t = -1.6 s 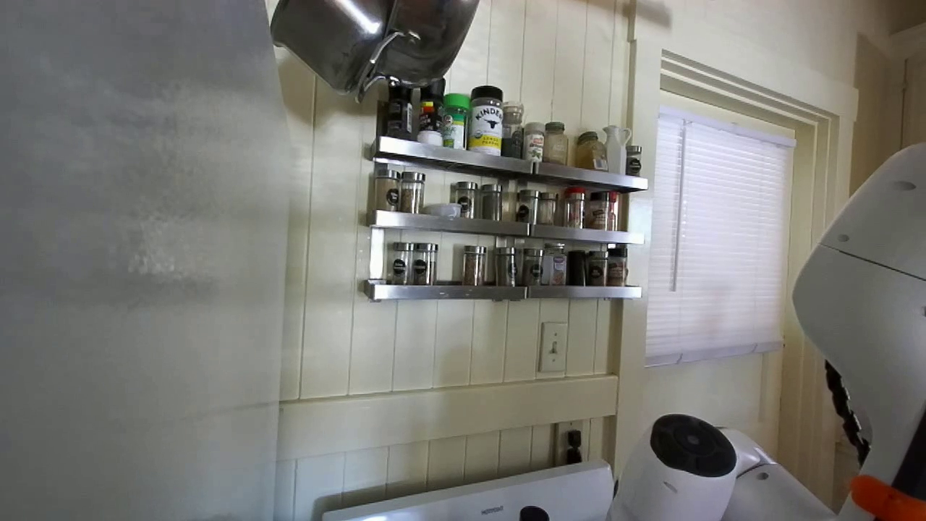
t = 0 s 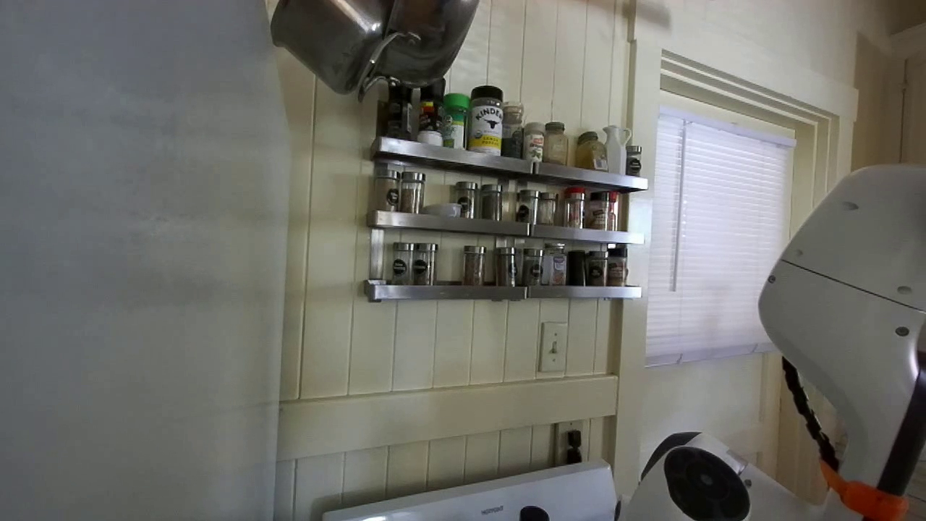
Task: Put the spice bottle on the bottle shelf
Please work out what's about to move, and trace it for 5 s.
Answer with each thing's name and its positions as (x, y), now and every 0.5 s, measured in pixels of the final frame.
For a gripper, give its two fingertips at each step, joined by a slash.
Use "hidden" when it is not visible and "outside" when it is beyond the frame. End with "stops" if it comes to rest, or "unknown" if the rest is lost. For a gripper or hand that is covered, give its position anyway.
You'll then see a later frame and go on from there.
glass spice bottle with greenish contents: hidden hidden hidden hidden hidden (551, 511) (548, 489) (533, 360) (524, 316) (512, 299) (501, 283)
gripper: outside outside outside outside outside (561, 515)/(534, 519) (559, 484)/(535, 491) (541, 356)/(521, 360) (533, 318)/(514, 321) (529, 299)/(512, 304) (508, 284)/(491, 289)

